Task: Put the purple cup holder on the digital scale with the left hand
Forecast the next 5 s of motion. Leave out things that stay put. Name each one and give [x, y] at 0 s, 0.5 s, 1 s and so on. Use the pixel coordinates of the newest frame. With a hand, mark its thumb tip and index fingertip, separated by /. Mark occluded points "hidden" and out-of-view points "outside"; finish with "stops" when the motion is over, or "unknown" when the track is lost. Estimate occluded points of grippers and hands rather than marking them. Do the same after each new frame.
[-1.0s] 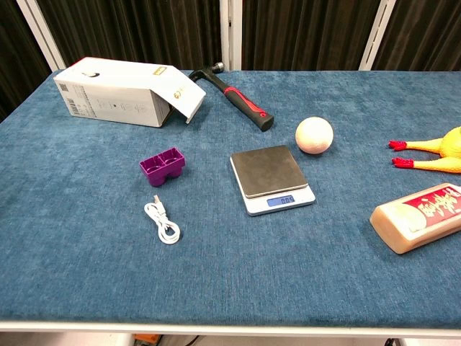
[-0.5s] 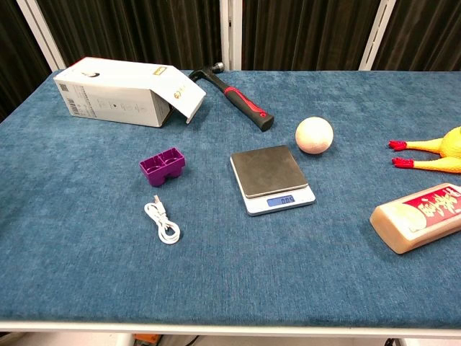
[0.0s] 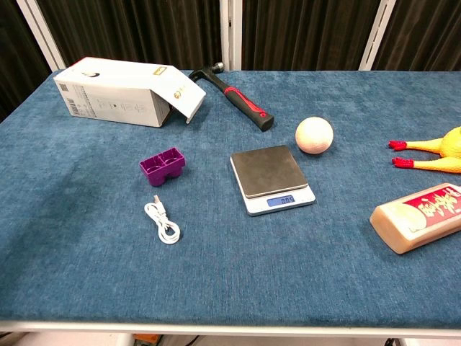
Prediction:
purple plastic cup holder block: [163, 166] [163, 166] [163, 166] [162, 166] [163, 162] [175, 148] [216, 135] [259, 139] [280, 150] [278, 156] [278, 156]
five-fingered robot hand: outside [139, 161]/[153, 102] [156, 172]/[159, 133] [165, 178]/[166, 145] [163, 176]/[165, 147] [172, 165]/[169, 138] [208, 152]/[206, 126] [250, 155]/[249, 129] [272, 166]/[270, 140] [262, 171]/[272, 139] [246, 158]/[249, 127]

